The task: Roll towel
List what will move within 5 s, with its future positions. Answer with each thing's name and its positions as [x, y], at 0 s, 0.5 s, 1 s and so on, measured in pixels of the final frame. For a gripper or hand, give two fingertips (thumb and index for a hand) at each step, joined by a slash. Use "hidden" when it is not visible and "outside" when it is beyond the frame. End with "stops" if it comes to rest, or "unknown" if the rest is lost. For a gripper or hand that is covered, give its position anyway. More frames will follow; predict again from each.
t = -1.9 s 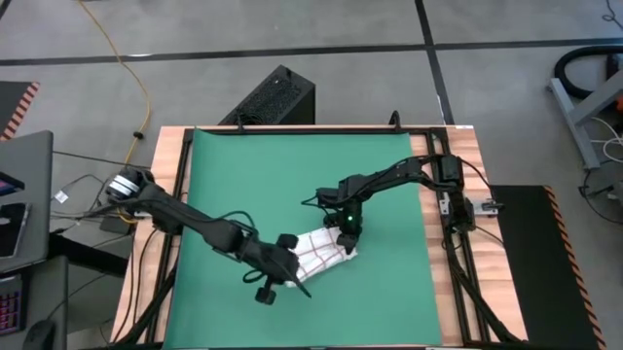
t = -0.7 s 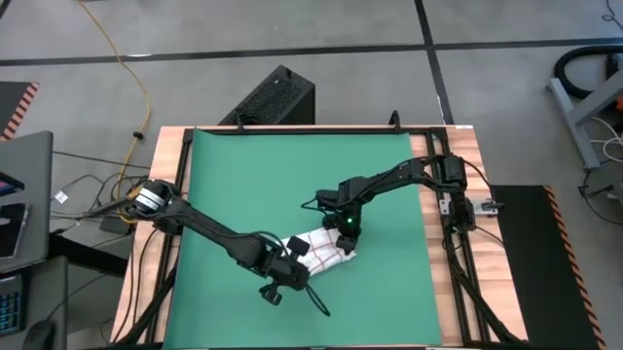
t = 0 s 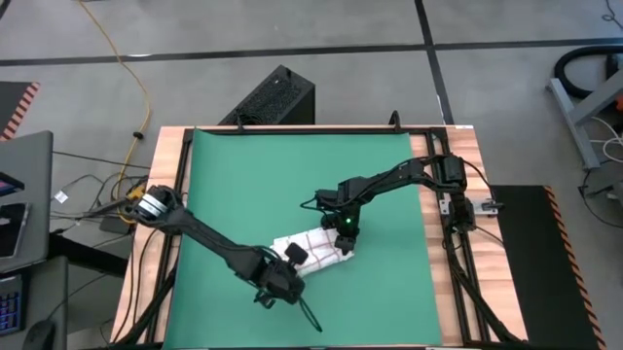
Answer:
white towel with red checks: [311, 252] [311, 250] [311, 250] [310, 248] [310, 246] [310, 245] [310, 245] [310, 245] [305, 240] stops
robot's left gripper: [295, 279]/[295, 279] [295, 271]/[295, 271] [296, 267]/[296, 267] [286, 265]/[286, 265] [285, 265]/[285, 265] [285, 265]/[285, 265] [285, 264]/[285, 264] [285, 262]/[285, 262] [276, 254]/[276, 254] [274, 245]/[274, 245] [277, 242]/[277, 242]
robot's right gripper: [343, 252]/[344, 250] [342, 252]/[343, 250] [342, 252]/[342, 250] [341, 252]/[342, 250] [340, 239]/[340, 231] [338, 227]/[337, 218] [333, 239]/[333, 236] [330, 241]/[330, 238] [332, 239]/[332, 237] [333, 246]/[333, 243] [329, 250]/[330, 248]

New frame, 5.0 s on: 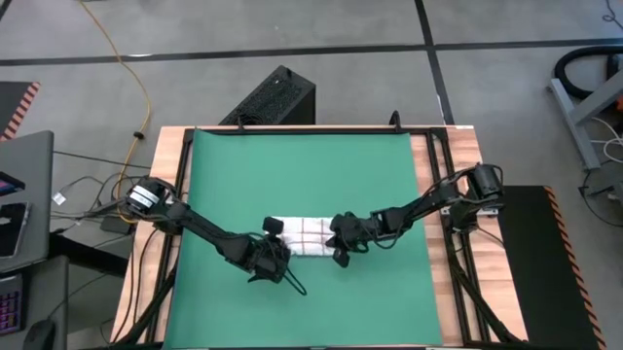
white towel with red checks: [305, 236] [308, 234] [308, 234] [308, 234] [308, 234] [309, 233] [310, 234] [314, 240] [315, 242] stops
robot's left gripper: [277, 242]/[277, 242] [279, 241]/[279, 241] [280, 242]/[280, 242] [280, 243]/[280, 243] [282, 243]/[282, 243] [283, 244]/[283, 244] [285, 248]/[285, 248] [288, 247]/[288, 247] [290, 245]/[290, 245] [287, 246]/[287, 246] [291, 254]/[291, 254]
robot's right gripper: [329, 250]/[330, 248] [326, 236]/[325, 232] [336, 254]/[330, 239] [336, 256]/[330, 242] [345, 247]/[340, 233] [341, 241]/[339, 233] [343, 247]/[343, 244] [347, 256]/[347, 253] [348, 257]/[347, 254] [352, 264]/[351, 262] [351, 255]/[351, 253]

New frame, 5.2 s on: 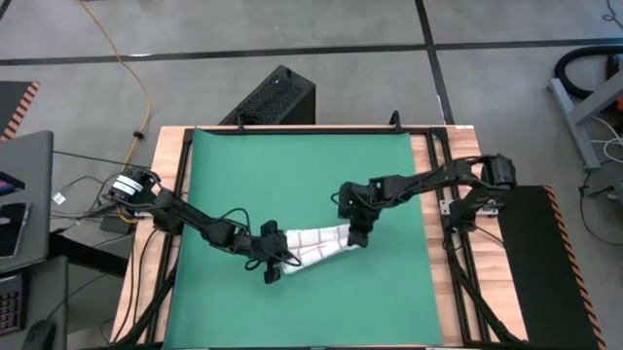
white towel with red checks: [318, 246] [317, 243] [317, 237] [317, 230] [317, 226] stops
robot's left gripper: [290, 258]/[290, 258] [289, 261]/[289, 261] [286, 264]/[286, 264] [285, 274]/[285, 274] [299, 253]/[299, 253] [300, 232]/[300, 232] [294, 224]/[294, 224] [291, 225]/[291, 225] [292, 222]/[292, 222] stops
robot's right gripper: [349, 248]/[349, 246] [345, 235]/[347, 234] [338, 228]/[340, 227] [339, 220]/[341, 220] [341, 220]/[343, 220] [341, 221]/[343, 220] [341, 219]/[343, 218] [342, 216]/[347, 212] [335, 203]/[337, 198] [320, 217]/[321, 214] [336, 219]/[337, 216]

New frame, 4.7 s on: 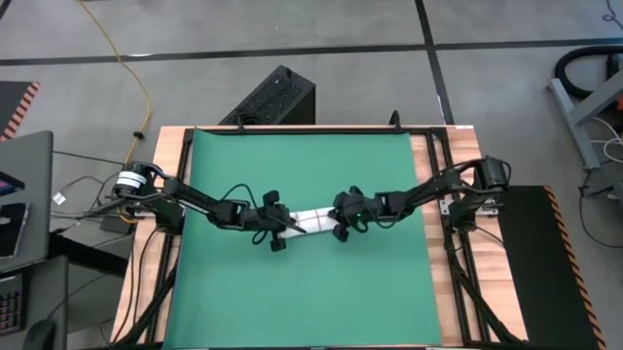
white towel with red checks: [315, 222] [317, 222] [320, 222] [322, 223] [324, 222] [325, 222] [330, 223] stops
robot's left gripper: [292, 222]/[292, 222] [296, 213]/[296, 213] [300, 222]/[300, 222] [300, 227]/[300, 227] [298, 228]/[298, 228] [298, 227]/[298, 227] [291, 223]/[291, 223] [275, 193]/[275, 193] [244, 182]/[244, 182] [247, 196]/[247, 196] [246, 193]/[246, 193]
robot's right gripper: [327, 216]/[328, 213] [338, 221]/[340, 218] [338, 222]/[340, 219] [342, 223]/[344, 219] [346, 222]/[347, 219] [341, 223]/[343, 220] [345, 220]/[347, 217] [356, 197]/[357, 193] [401, 180]/[403, 177] [400, 191]/[401, 188] [400, 192]/[402, 189]

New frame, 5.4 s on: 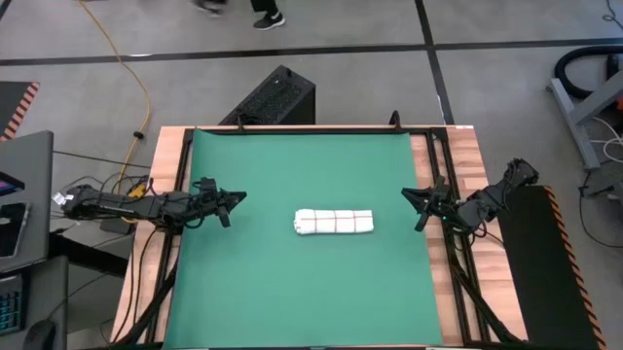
human hand: outside outside outside outside [7, 345]/[35, 333] [12, 346]/[35, 332] [18, 347]/[36, 329] stops

